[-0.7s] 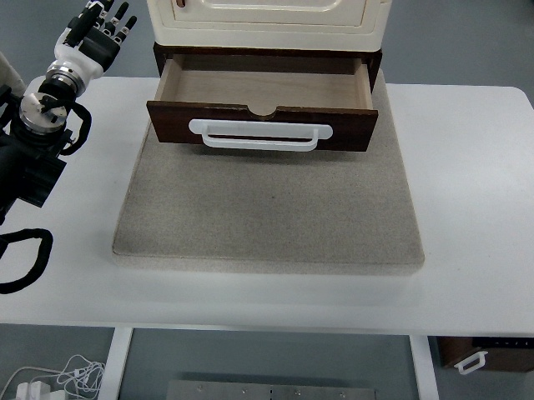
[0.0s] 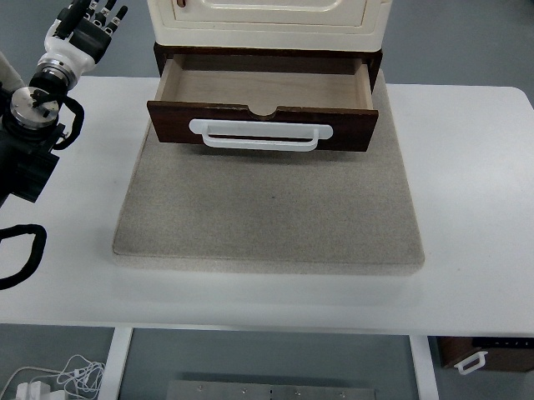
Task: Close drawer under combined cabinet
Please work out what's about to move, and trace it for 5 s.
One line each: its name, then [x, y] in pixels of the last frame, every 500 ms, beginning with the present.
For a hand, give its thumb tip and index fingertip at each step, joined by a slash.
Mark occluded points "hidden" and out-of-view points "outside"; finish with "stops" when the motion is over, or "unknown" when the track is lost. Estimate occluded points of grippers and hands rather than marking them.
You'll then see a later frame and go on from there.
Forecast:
black and white robot hand: [85, 0]/[98, 0] outside outside outside outside [358, 150]/[410, 54] [306, 240]/[365, 174] [273, 244]/[321, 192] [261, 221]/[302, 171] [255, 203]/[292, 154] [253, 184]/[283, 135]

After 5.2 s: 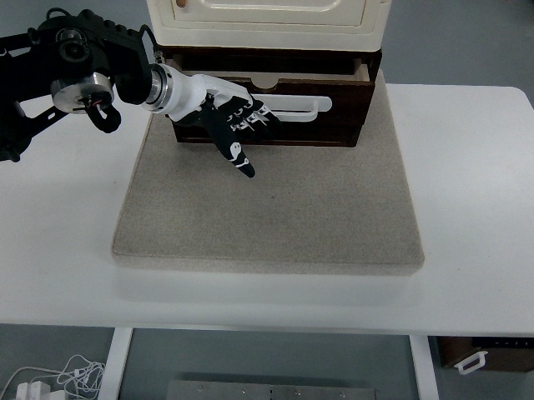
black and white robot hand: [253, 176]/[279, 124] [245, 157]/[270, 107] [243, 150]/[266, 102] [241, 143]/[261, 97] [239, 136]/[257, 92] [241, 135]/[259, 84] [245, 132]/[262, 76] [259, 135]/[292, 76] outside outside outside

